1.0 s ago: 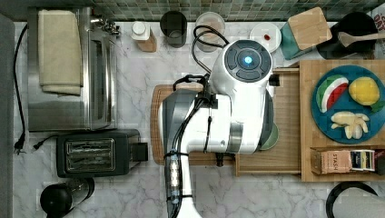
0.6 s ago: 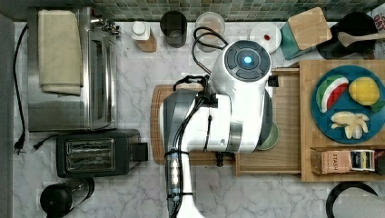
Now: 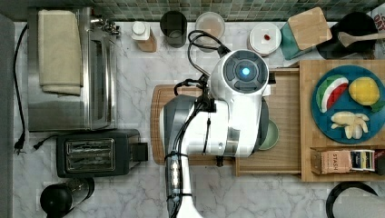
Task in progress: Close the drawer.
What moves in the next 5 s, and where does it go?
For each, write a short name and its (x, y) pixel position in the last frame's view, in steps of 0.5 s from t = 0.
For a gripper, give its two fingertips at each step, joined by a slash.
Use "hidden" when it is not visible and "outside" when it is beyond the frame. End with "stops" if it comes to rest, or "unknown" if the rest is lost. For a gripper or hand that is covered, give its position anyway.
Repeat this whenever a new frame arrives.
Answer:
wooden drawer with black handle: (266, 122) (266, 122) (266, 122) (266, 122) (266, 122) (266, 122) (266, 122) (269, 121) (282, 122) (306, 121) (330, 120)
small green bowl: (262, 134) (262, 134) (262, 134) (262, 134) (262, 134) (262, 134) (262, 134) (265, 134) (277, 134) hidden hidden
gripper: (219, 98)/(215, 94) (205, 100)/(200, 98) (188, 114)/(183, 114) (188, 124)/(182, 125) (194, 122)/(189, 123) (202, 121)/(198, 121) (203, 116)/(198, 116) (214, 117)/(209, 117) (229, 119)/(225, 119) (255, 119)/(250, 119) (280, 119)/(276, 119)

